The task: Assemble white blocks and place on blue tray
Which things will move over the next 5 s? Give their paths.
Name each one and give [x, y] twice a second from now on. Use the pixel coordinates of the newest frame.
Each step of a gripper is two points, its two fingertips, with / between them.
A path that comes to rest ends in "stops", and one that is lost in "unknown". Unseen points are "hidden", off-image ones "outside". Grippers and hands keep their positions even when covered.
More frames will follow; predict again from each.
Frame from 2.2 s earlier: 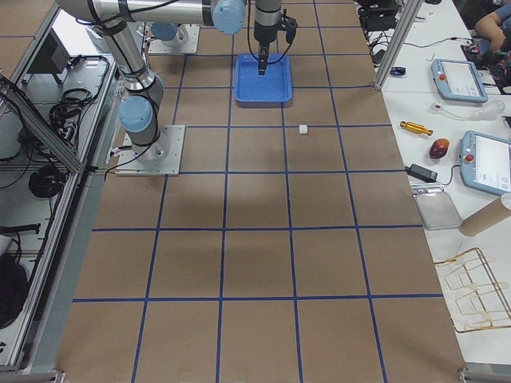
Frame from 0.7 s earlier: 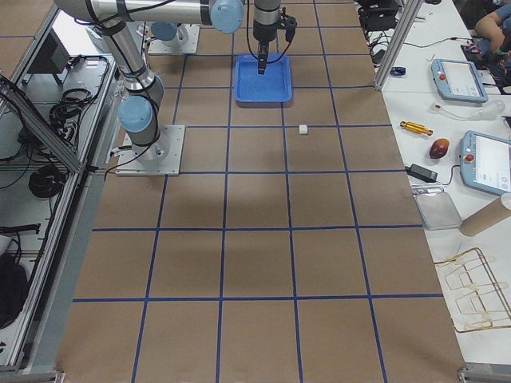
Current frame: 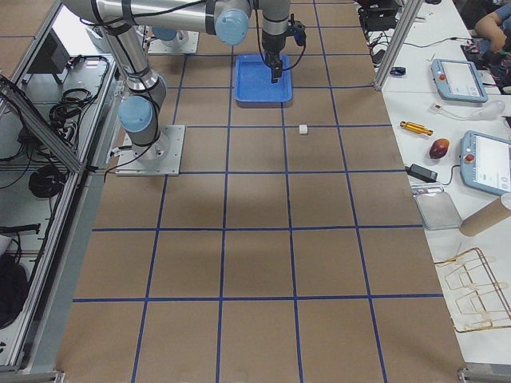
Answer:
white block: hidden hidden hidden [288, 28] [288, 28] [288, 28] [288, 28] [288, 28] [289, 27] [290, 27] [279, 43]
robot's left gripper: outside outside [287, 0]/[288, 9] [290, 14]/[289, 22] [286, 22]/[285, 31] [288, 24]/[287, 32] [288, 25]/[287, 33] [288, 28]/[288, 32] [289, 26]/[289, 29] [290, 27]/[290, 31] [279, 45]/[278, 50]
robot's right gripper: [268, 65]/[274, 82] [282, 78]/[295, 93] [294, 92]/[311, 105] [298, 109]/[317, 120] [296, 118]/[316, 127] [295, 124]/[315, 128] [293, 129]/[313, 132] [293, 132]/[312, 134] [292, 132]/[312, 133] stops

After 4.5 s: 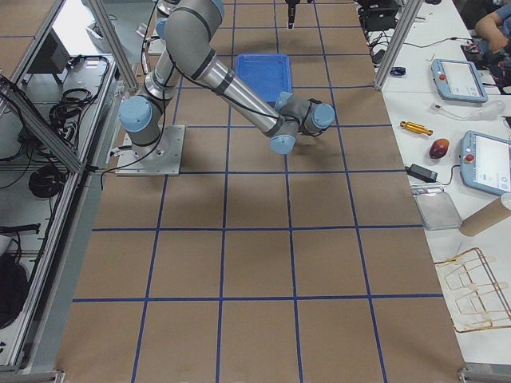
white block: [291, 26] [280, 42] [269, 58] hidden hidden hidden hidden hidden hidden hidden hidden
robot's left gripper: [290, 26]/[290, 30] [280, 44]/[279, 48] [268, 60]/[267, 65] [264, 66]/[264, 71] [262, 70]/[262, 74] [260, 73]/[260, 78] [260, 74]/[260, 79] [260, 70]/[260, 79] [263, 64]/[264, 73] [264, 65]/[263, 71] [263, 68]/[263, 69]
robot's right gripper: [292, 131]/[311, 132] [292, 130]/[310, 131] [297, 131]/[305, 131] [299, 128]/[307, 128] [301, 116]/[309, 116] [296, 94]/[304, 94] [280, 88]/[288, 87] [273, 89]/[280, 89] [267, 83]/[275, 83] [262, 83]/[269, 83] [262, 83]/[269, 82]

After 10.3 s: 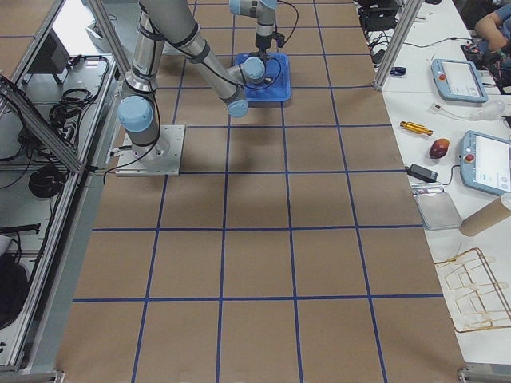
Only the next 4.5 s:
robot's left gripper: [260, 73]/[260, 73] [260, 73]/[260, 73] [260, 73]/[260, 73] [262, 70]/[262, 70] [273, 50]/[273, 50] [276, 12]/[277, 16] outside outside outside outside
robot's right gripper: [255, 82]/[262, 82] [251, 80]/[265, 82] [251, 79]/[268, 81] [257, 73]/[275, 75] [275, 67]/[291, 77] [288, 63]/[297, 80] [278, 63]/[281, 81] [266, 58]/[265, 75] [264, 58]/[263, 74] [264, 55]/[263, 71]

